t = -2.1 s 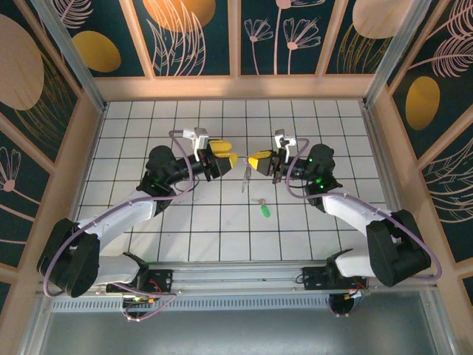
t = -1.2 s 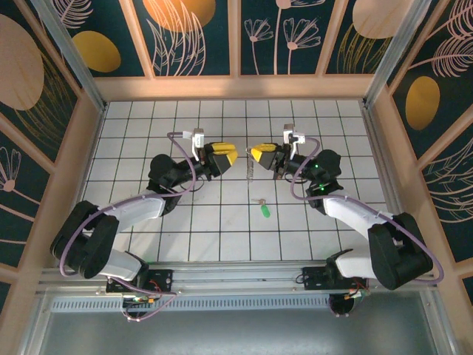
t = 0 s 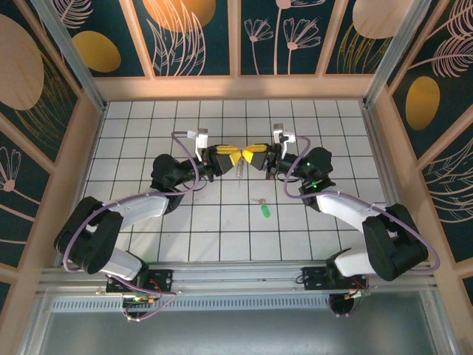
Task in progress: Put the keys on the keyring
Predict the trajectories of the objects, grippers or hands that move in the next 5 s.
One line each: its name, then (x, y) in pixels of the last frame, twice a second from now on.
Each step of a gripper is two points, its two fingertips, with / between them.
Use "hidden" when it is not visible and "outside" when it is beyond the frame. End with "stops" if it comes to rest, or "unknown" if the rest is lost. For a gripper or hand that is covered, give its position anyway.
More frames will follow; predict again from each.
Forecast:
metal keyring holder with small rings: (240, 169) (240, 170) (241, 171) (244, 173) (239, 173) (235, 173) (232, 176) (231, 177) (229, 179) (227, 181) (224, 182)
robot's left gripper: (239, 151)/(240, 154) (241, 151)/(241, 153) (241, 152)/(241, 152) (241, 155)/(241, 155) (233, 157)/(233, 157) (229, 160)/(229, 160) (229, 160)/(229, 160) (229, 161)/(229, 161) (224, 164)/(224, 164) (222, 167)/(222, 167) (220, 168)/(220, 168)
robot's right gripper: (244, 151)/(244, 151) (244, 151)/(244, 151) (244, 151)/(245, 151) (263, 151)/(267, 144) (264, 155)/(269, 150) (263, 155)/(268, 151) (263, 157)/(268, 153) (265, 158)/(271, 155) (267, 174)/(274, 175) (257, 187)/(265, 187) (257, 197)/(265, 196)

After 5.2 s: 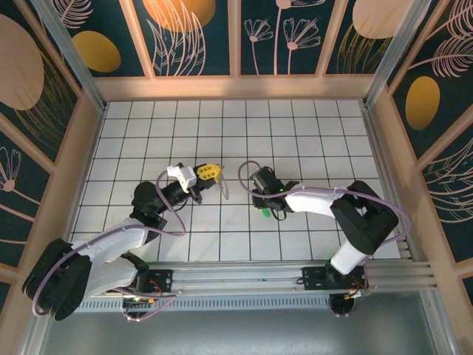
metal keyring holder with small rings: (222, 183) (222, 184) (224, 185) (226, 186) (225, 186) (223, 185) (223, 184) (226, 182) (229, 181) stops
key with green tag: (263, 208) (264, 209) (264, 209) (264, 210) (265, 210) (265, 210) (266, 204) (267, 189) (267, 175) stops
robot's left gripper: (220, 169)/(220, 169) (220, 169)/(220, 169) (220, 169)/(220, 169) (220, 169)/(220, 169) (220, 169)/(220, 169) (220, 169)/(220, 169) (221, 170)/(221, 170) (223, 169)/(223, 169) (227, 166)/(227, 166) (231, 165)/(231, 165) (232, 165)/(232, 165)
robot's right gripper: (258, 198)/(265, 197) (259, 199)/(264, 198) (260, 197)/(267, 196) (262, 203)/(270, 202) (263, 203)/(269, 202) (264, 203)/(268, 203) (264, 198)/(265, 198) (273, 173)/(273, 173) (272, 165)/(272, 165) (268, 167)/(268, 166) (266, 166)/(266, 166)

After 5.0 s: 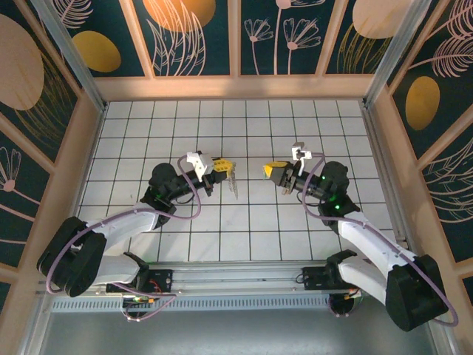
metal keyring holder with small rings: (232, 180) (235, 182) (236, 183) (234, 183) (235, 183) (236, 183) (236, 183) (236, 183) (237, 183) (241, 181) (243, 179)
key with green tag: (265, 174) (251, 176) (243, 174) (238, 172) (238, 171) (239, 170) (240, 171) (240, 173) (241, 172) (244, 169) (245, 168)
robot's left gripper: (232, 165)/(232, 165) (234, 166)/(234, 166) (234, 167)/(234, 167) (235, 168)/(235, 168) (235, 168)/(235, 168) (235, 167)/(235, 168) (235, 167)/(235, 167) (235, 166)/(235, 166) (237, 167)/(237, 167) (243, 163)/(243, 163) (241, 161)/(241, 161)
robot's right gripper: (266, 167)/(266, 166) (252, 170)/(252, 170) (244, 167)/(244, 167) (239, 165)/(239, 165) (238, 165)/(238, 165) (242, 163)/(242, 163) (242, 165)/(242, 165) (246, 166)/(249, 162) (250, 165)/(254, 160) (253, 161)/(257, 154) (252, 163)/(255, 155)

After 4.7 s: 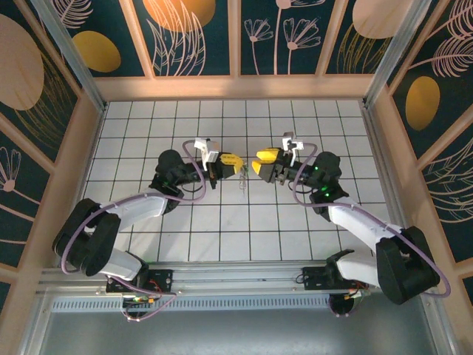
metal keyring holder with small rings: (243, 179) (243, 179) (242, 179) (240, 178) (241, 176) (238, 170) stops
key with green tag: (245, 168) (245, 168) (245, 169) (245, 171) (245, 168) (241, 160) stops
robot's left gripper: (242, 162)/(242, 162) (242, 161)/(242, 161) (242, 161)/(242, 161) (241, 160)/(241, 160) (240, 157)/(241, 160) (232, 141)/(235, 149) (234, 145)/(236, 152) (231, 145)/(233, 151) (233, 150)/(233, 157) (234, 153)/(233, 158) (235, 155)/(235, 155)
robot's right gripper: (254, 163)/(258, 154) (251, 163)/(254, 155) (247, 164)/(249, 158) (245, 160)/(245, 160) (245, 159)/(245, 159) (242, 149)/(242, 149) (239, 151)/(239, 151) (242, 153)/(242, 153) (240, 154)/(240, 154) (237, 152)/(237, 152) (236, 153)/(236, 153)

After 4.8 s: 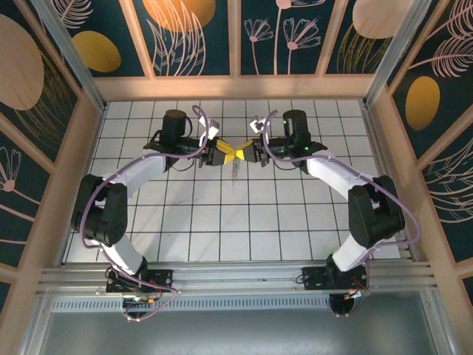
metal keyring holder with small rings: (236, 169) (236, 172) (239, 175) (239, 175) (238, 174) (236, 174) (228, 173) (220, 172) (223, 168) (235, 167) (236, 166)
robot's left gripper: (234, 153)/(234, 157) (235, 155)/(235, 155) (236, 156)/(236, 156) (234, 152)/(234, 152) (234, 154)/(234, 154) (234, 153)/(234, 153) (234, 154)/(234, 154) (233, 154)/(233, 154) (231, 150)/(231, 150) (229, 146)/(229, 146) (231, 146)/(231, 146)
robot's right gripper: (236, 153)/(237, 153) (236, 153)/(236, 153) (245, 153)/(247, 149) (247, 156)/(249, 151) (241, 159)/(243, 155) (239, 160)/(240, 158) (239, 159)/(239, 159) (235, 162)/(235, 162) (241, 165)/(242, 160) (247, 149)/(250, 144) (239, 148)/(242, 142)

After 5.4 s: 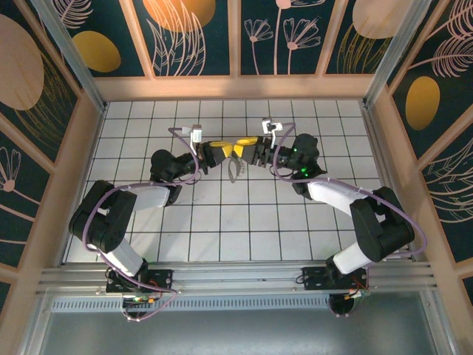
robot's left gripper: (232, 147)/(232, 147) (232, 147)/(232, 147) (232, 144)/(234, 147) (232, 133)/(235, 138) (232, 132)/(235, 138) (234, 140)/(236, 146) (235, 142)/(236, 146) stops
robot's right gripper: (236, 147)/(238, 143) (235, 146)/(235, 146) (237, 145)/(237, 145) (240, 139)/(240, 139) (240, 140)/(240, 140) (239, 141)/(239, 141) (239, 141)/(239, 141) (237, 142)/(237, 142) (238, 143)/(239, 141) (248, 148)/(251, 144) (241, 155)/(244, 149)

